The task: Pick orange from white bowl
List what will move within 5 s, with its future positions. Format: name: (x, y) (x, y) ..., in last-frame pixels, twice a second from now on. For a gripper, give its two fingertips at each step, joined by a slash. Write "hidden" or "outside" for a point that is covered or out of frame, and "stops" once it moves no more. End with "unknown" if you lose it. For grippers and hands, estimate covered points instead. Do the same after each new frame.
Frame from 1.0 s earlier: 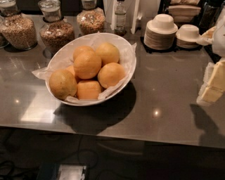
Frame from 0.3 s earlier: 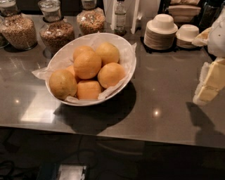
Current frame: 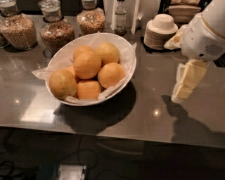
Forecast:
robot gripper: (165, 46)/(175, 102) (137, 46)/(153, 100) (115, 40)/(134, 98) (97, 37)/(119, 96) (90, 35)/(111, 94) (82, 27)/(105, 85) (73, 15)/(96, 72) (73, 18)/(95, 74) (73, 28)/(93, 82) (74, 35)/(91, 86) (77, 40)/(91, 89)

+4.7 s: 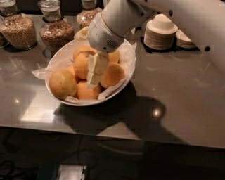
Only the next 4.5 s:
orange: (88, 65) (88, 65) (88, 65) (88, 65) (88, 65) (88, 65) (88, 64) (90, 63) (97, 71) (105, 81)
robot gripper: (75, 37)/(91, 87) (79, 41)/(91, 90) (83, 44)/(92, 93) (85, 47)/(91, 93) (84, 49)/(85, 85) (82, 51)/(84, 81) (83, 49)/(84, 80) (84, 46)/(86, 79) (88, 52)/(96, 90) (94, 60)/(107, 104)

